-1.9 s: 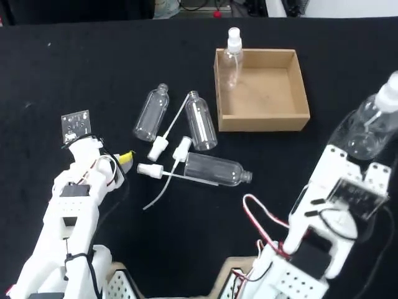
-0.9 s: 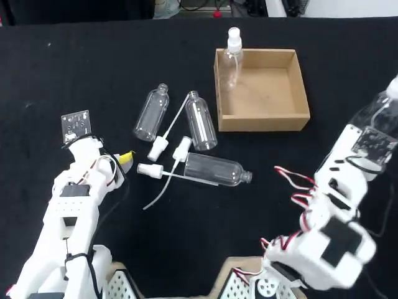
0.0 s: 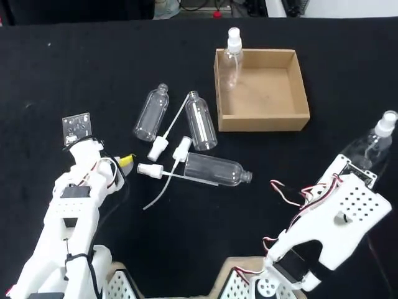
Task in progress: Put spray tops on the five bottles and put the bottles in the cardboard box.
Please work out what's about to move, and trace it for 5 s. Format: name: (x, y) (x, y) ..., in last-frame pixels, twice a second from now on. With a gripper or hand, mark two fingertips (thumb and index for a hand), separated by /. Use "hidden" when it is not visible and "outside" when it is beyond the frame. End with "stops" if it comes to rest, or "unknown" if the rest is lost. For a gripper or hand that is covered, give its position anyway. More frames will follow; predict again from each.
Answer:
clear bottle with white spray top: (373, 147) (376, 148) (380, 153) (382, 156) stops
right gripper: (362, 139)/(389, 156) (362, 140)/(389, 158) (363, 143)/(393, 169) (368, 143)/(397, 176) (376, 135)/(397, 168) (383, 129)/(397, 163) (375, 137)/(397, 172) (370, 145)/(397, 183) (369, 147)/(397, 188) (366, 151)/(397, 186) (361, 157)/(397, 186)

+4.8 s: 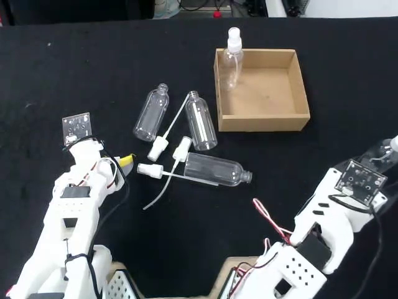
clear bottle with white spray top: (382, 156) (382, 156) (382, 156) (382, 156) (382, 156) (382, 156) (382, 155) (382, 154) (382, 153) (378, 145) (382, 127)
right gripper: (362, 156)/(397, 186) (361, 157)/(397, 186) (367, 154)/(397, 181) (368, 151)/(397, 179) (368, 151)/(397, 179) (368, 148)/(397, 176) (369, 144)/(397, 171) (368, 140)/(394, 166) (368, 136)/(391, 162) (367, 133)/(387, 156) (374, 116)/(395, 137)

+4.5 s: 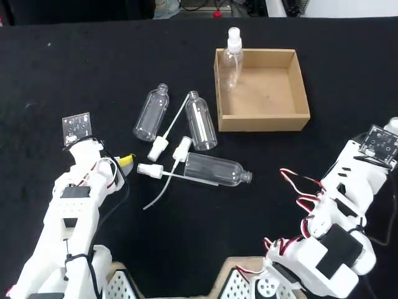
clear bottle with white spray top: (378, 145) (382, 127) (344, 80) (297, 51) (287, 48) (286, 50) (289, 52) (291, 53) (291, 52) (290, 52) (287, 53)
right gripper: (367, 133)/(387, 156) (374, 116)/(395, 137) (327, 78)/(356, 90) (278, 49)/(308, 60) (271, 46)/(299, 56) (272, 47)/(298, 57) (276, 49)/(301, 59) (278, 50)/(303, 60) (277, 49)/(303, 59) (276, 48)/(303, 59) (271, 49)/(302, 61)
human hand: outside outside outside (351, 298)/(343, 298) (341, 290)/(333, 274) (331, 279)/(326, 254) (330, 273)/(327, 247) (325, 266)/(325, 242) (321, 262)/(321, 238) (316, 266)/(312, 249) (305, 272)/(299, 254)

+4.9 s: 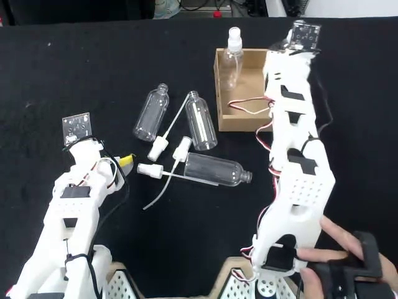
clear uncapped bottle: (217, 171) (217, 171) (217, 171) (217, 171) (217, 171) (217, 171) (217, 171) (217, 171) (217, 171) (214, 174) (205, 181)
right gripper: (272, 48)/(300, 60) (270, 53)/(307, 64) (268, 59)/(316, 70) (270, 60)/(328, 71) (272, 64)/(333, 74) (260, 102)/(321, 107) (233, 136)/(284, 128) (207, 164)/(248, 143) (206, 183)/(232, 154) (208, 187)/(229, 163) (205, 194)/(222, 174)
human hand: (304, 271)/(298, 253) (306, 276)/(300, 257) (308, 283)/(302, 262) (324, 292)/(318, 280) (345, 298)/(339, 298) outside outside outside outside outside outside

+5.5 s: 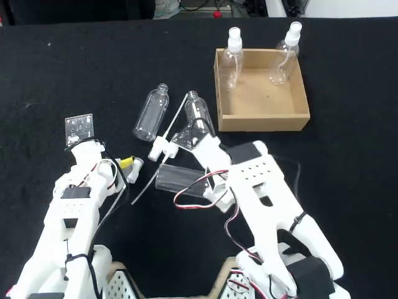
clear uncapped bottle: (188, 182) (188, 183) (187, 184) (194, 179) (299, 176) (351, 195) (353, 203) (348, 204) (341, 198) (334, 188) (332, 187)
left gripper: (134, 158)/(131, 163) (129, 158)/(126, 163) (126, 157)/(123, 162) stops
right gripper: (203, 197)/(215, 171) (192, 196)/(205, 172) (184, 197)/(197, 174) (195, 194)/(210, 174) (292, 189)/(315, 176) (339, 199)/(366, 194) (353, 185)/(379, 182) (360, 197)/(386, 194) (351, 197)/(377, 198) (332, 177)/(353, 187) (329, 178)/(344, 185)

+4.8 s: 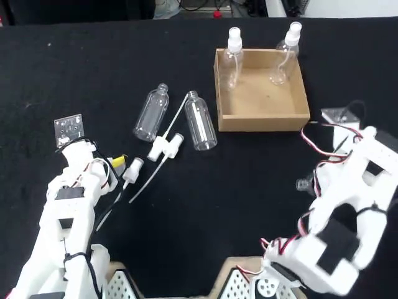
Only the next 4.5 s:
clear uncapped bottle: (331, 185) (332, 191) (333, 196) (333, 201) (330, 203) (335, 211) (349, 208) (362, 194) (366, 189) (370, 184)
right gripper: (327, 173)/(345, 184) (332, 186)/(343, 186) (337, 200)/(342, 187) (339, 212)/(340, 188) (330, 214)/(334, 190) (326, 209)/(347, 195) (335, 196)/(361, 197) (345, 186)/(370, 194) (348, 179)/(374, 188) (351, 173)/(377, 182)

